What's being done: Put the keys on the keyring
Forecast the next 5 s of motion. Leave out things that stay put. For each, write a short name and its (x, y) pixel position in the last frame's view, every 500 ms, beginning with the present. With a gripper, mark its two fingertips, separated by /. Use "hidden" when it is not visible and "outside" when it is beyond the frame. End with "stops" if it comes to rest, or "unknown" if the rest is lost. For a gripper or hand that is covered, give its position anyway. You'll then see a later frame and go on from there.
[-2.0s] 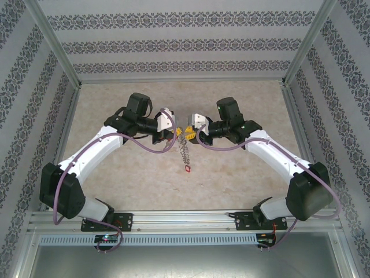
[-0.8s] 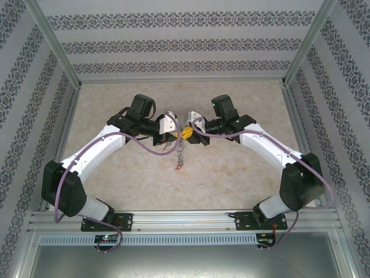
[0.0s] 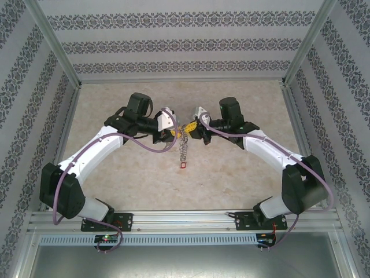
large metal keyring with small rings: (183, 143) (179, 132) (180, 136) (179, 135) (178, 133) (174, 128) (172, 127) (172, 129) (169, 129) (168, 128) (168, 125)
red key tag: (183, 165) (173, 152) (177, 155) (174, 154) (168, 151) (159, 146) (162, 146) (172, 150) (165, 153) (165, 149) (165, 147)
robot's left gripper: (180, 129)/(180, 135) (176, 122)/(177, 130) (172, 112)/(174, 124) (178, 122)/(178, 122) (177, 116)/(177, 117) (172, 112)/(174, 120) (168, 109)/(170, 119) (166, 108)/(168, 116) (168, 110)/(169, 116) (168, 112)/(168, 112) (167, 109)/(167, 109)
robot's right gripper: (185, 131)/(185, 131) (183, 121)/(184, 121) (183, 123)/(184, 123) (181, 124)/(181, 123) (179, 116)/(179, 116) (179, 113)/(179, 112) (176, 112)/(177, 112) (174, 114)/(174, 114) (171, 116)/(171, 116) (171, 112)/(171, 112) (168, 107)/(168, 106)

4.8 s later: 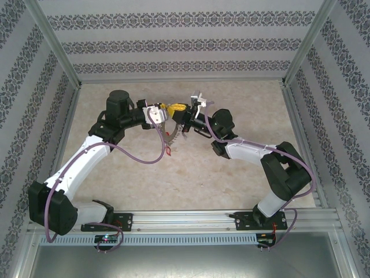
large metal keyring with small rings: (170, 127) (166, 123) (166, 126) (168, 134) (164, 133) (162, 135) (165, 141) (167, 146) (167, 149) stops
red key tag: (168, 151) (160, 142) (163, 146) (171, 157) (161, 153) (156, 155) (170, 161) (171, 165) stops
robot's left gripper: (167, 109)/(167, 109) (165, 109)/(167, 115) (150, 98)/(154, 105) (158, 111)/(161, 119) (162, 118)/(163, 125) (162, 122)/(162, 122) (163, 126)/(163, 126) (165, 133)/(165, 133) (167, 137)/(167, 137) stops
robot's right gripper: (169, 107)/(170, 107) (168, 106)/(168, 106) (169, 111)/(169, 111) (167, 119)/(167, 118) (165, 121)/(165, 120) (164, 123)/(164, 123) (167, 130)/(167, 127) (170, 139)/(171, 132) (171, 138)/(171, 133) (171, 140)/(171, 136) (169, 139)/(169, 139)

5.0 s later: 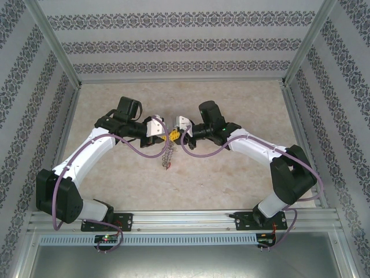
large metal keyring with small rings: (169, 149) (170, 140) (170, 131) (160, 131) (161, 133) (162, 134) (163, 134) (159, 136) (159, 139) stops
red key tag: (168, 166) (171, 160) (173, 154) (156, 152) (159, 154) (161, 153) (164, 155) (160, 159) (163, 163) (164, 161) (161, 160)
robot's left gripper: (168, 137)/(168, 137) (163, 128)/(163, 131) (165, 124)/(166, 127) (160, 126)/(161, 129) (154, 116)/(158, 123) (158, 118)/(159, 122) (156, 121)/(156, 121) (153, 123)/(155, 128) (145, 115)/(149, 124) (152, 118)/(155, 125) (156, 123)/(156, 125)
robot's right gripper: (169, 139)/(169, 139) (169, 132)/(169, 132) (166, 119)/(166, 118) (162, 117)/(162, 116) (161, 119)/(161, 118) (158, 118)/(158, 118) (153, 117)/(153, 116) (152, 118)/(153, 117) (157, 122)/(157, 121) stops

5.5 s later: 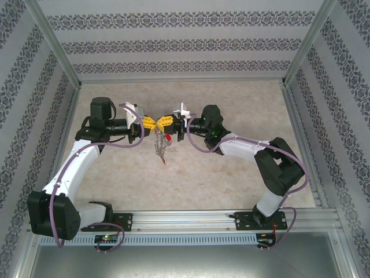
large metal keyring with small rings: (160, 141) (161, 142) (162, 147) (163, 151) (164, 151) (165, 150) (165, 149) (166, 144) (166, 140) (164, 141) (163, 144)
red key tag: (164, 162) (163, 161) (162, 167) (164, 172) (165, 171) (164, 169) (163, 168) (165, 166) (160, 161) (158, 160) (159, 164)
robot's left gripper: (156, 124)/(156, 127) (157, 127)/(157, 127) (157, 133)/(157, 133) (162, 142)/(162, 142) (163, 141)/(163, 141) (163, 141)/(163, 141) (163, 139)/(163, 140) (162, 129)/(163, 132) (163, 126)/(163, 126) (161, 127)/(161, 127) (158, 129)/(158, 129)
robot's right gripper: (157, 124)/(158, 124) (157, 125)/(157, 125) (166, 139)/(166, 133) (169, 143)/(169, 136) (166, 141)/(166, 136) (166, 141)/(166, 138) (165, 139)/(165, 138) (162, 128)/(162, 128) (162, 122)/(162, 121) (164, 121)/(164, 121) (164, 126)/(164, 126)

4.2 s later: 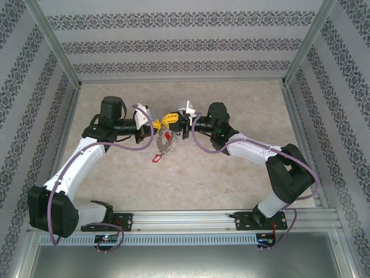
large metal keyring with small rings: (165, 139) (164, 142) (162, 145) (160, 148) (162, 145) (166, 140) (169, 142) (169, 144) (168, 145) (168, 149) (159, 145)
red key tag: (157, 158) (158, 162) (160, 165) (162, 169) (163, 166) (165, 163) (174, 164) (173, 165) (175, 168) (175, 169) (149, 168)
robot's left gripper: (162, 127)/(162, 127) (160, 128)/(160, 128) (157, 131)/(157, 131) (158, 130)/(158, 130) (158, 131)/(160, 137) (159, 135)/(161, 141) (163, 131)/(165, 139) (168, 135)/(168, 135) (164, 137)/(164, 137) (161, 135)/(161, 135) (158, 129)/(158, 129)
robot's right gripper: (162, 121)/(163, 120) (164, 122)/(164, 122) (163, 129)/(163, 129) (160, 133)/(161, 133) (163, 131)/(163, 131) (167, 127)/(167, 127) (167, 128)/(167, 127) (166, 129)/(166, 128) (167, 132)/(167, 131) (166, 136)/(166, 135) (167, 140)/(167, 131)

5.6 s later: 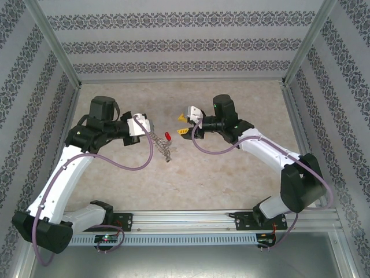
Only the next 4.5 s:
large metal keyring with small rings: (160, 144) (146, 149) (145, 149) (151, 148) (153, 152) (150, 152) (151, 152) (153, 151) stops
red key tag: (169, 160) (163, 159) (151, 169) (166, 169) (164, 173) (151, 172) (149, 173) (153, 172) (157, 172) (161, 173)
robot's left gripper: (152, 128)/(152, 128) (144, 134)/(144, 134) (139, 137)/(139, 137) (144, 140)/(144, 140) (147, 142)/(147, 142) (149, 141)/(149, 141) stops
robot's right gripper: (177, 131)/(179, 121) (173, 124)/(178, 118) (169, 133)/(175, 132) (170, 133)/(175, 129) (170, 136)/(171, 127) (163, 158)/(163, 149) (157, 152)/(159, 143) (152, 153)/(154, 145) (151, 150)/(153, 143) (161, 150)/(163, 144)

